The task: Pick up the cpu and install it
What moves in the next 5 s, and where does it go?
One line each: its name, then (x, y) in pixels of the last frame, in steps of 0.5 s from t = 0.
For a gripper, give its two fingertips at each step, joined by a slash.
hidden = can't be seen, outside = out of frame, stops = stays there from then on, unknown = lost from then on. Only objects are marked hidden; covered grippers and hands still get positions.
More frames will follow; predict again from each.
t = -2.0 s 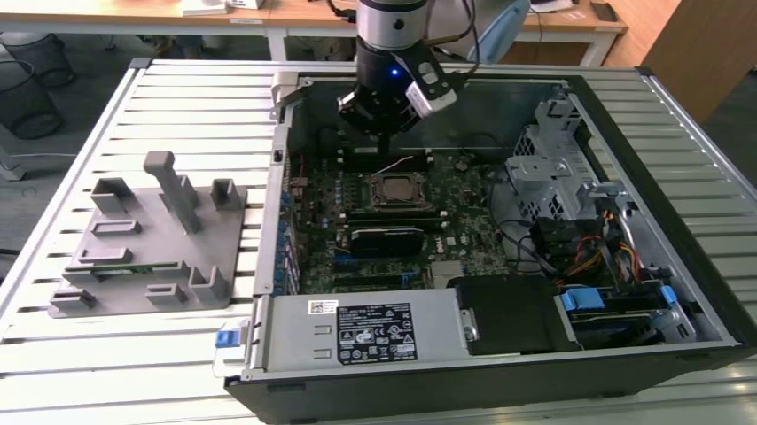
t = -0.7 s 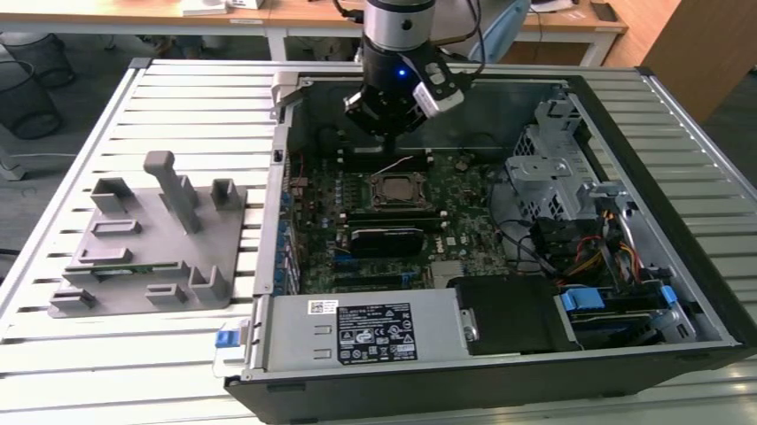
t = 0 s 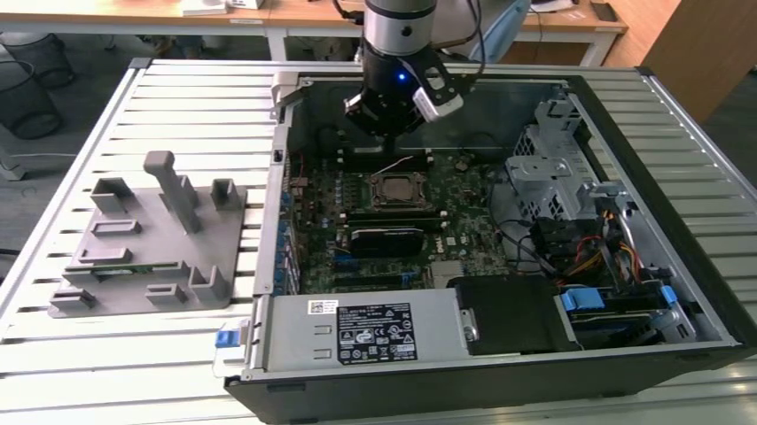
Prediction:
gripper: (387, 158)/(386, 158) (387, 161)/(386, 161) (389, 163)/(389, 163) (392, 163)/(392, 163) (393, 165)/(393, 165) (395, 166)/(394, 166) (396, 165)/(395, 165) (396, 165)/(396, 165) (398, 166)/(397, 166) stops

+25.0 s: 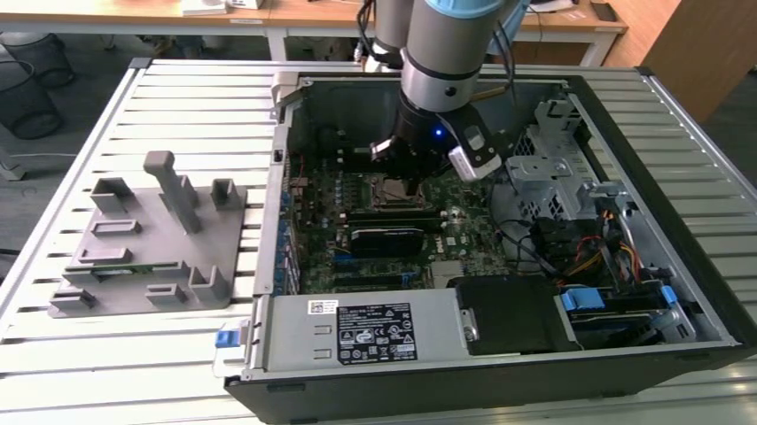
gripper: (409, 197)/(409, 197) (401, 198)/(401, 198) (401, 200)/(400, 200) (399, 203)/(399, 203) (392, 204)/(391, 204) (388, 207)/(387, 207) (387, 208)/(387, 208) (386, 206)/(386, 206) (385, 209)/(385, 209) (379, 211)/(379, 211) (378, 213)/(378, 213)

